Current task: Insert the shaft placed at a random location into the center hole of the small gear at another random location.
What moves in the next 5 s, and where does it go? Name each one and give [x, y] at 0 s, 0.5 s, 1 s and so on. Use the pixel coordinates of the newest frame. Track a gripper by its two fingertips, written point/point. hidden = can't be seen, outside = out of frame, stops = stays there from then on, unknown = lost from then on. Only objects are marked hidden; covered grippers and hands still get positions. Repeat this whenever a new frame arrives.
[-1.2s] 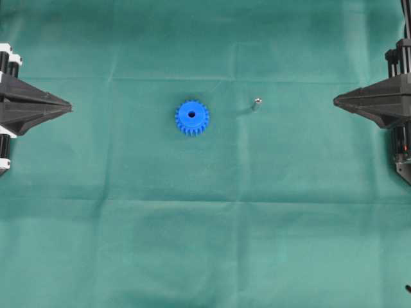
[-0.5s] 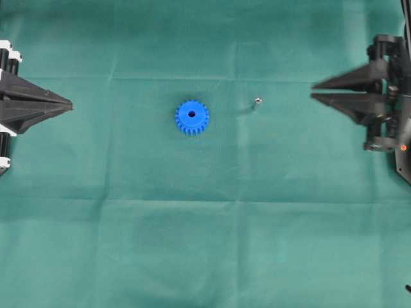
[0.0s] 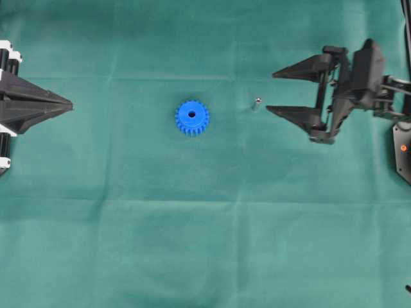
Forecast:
small metal shaft: [257, 104] [257, 104] [257, 104] [257, 103] [259, 98] [258, 95] [238, 97] [207, 101] [200, 105] [192, 108] [191, 111]
right gripper: [272, 75]/[266, 107] [264, 83]/[259, 107] [256, 90]/[252, 107] [253, 96]/[252, 103] [256, 90]/[254, 98] [254, 86]/[252, 94] [234, 88]/[232, 97] [202, 93]/[199, 102] [194, 97]/[192, 105] [187, 100]/[185, 109] [186, 104]/[184, 112]

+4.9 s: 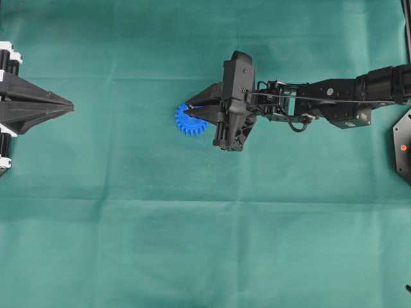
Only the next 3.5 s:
right gripper: [186, 103]/[184, 112] [186, 105]/[185, 113] [187, 107]/[186, 115] [187, 105]/[185, 116] [187, 95]/[183, 119] [187, 87]/[181, 117] [197, 82]/[191, 114] [221, 82]/[216, 114]

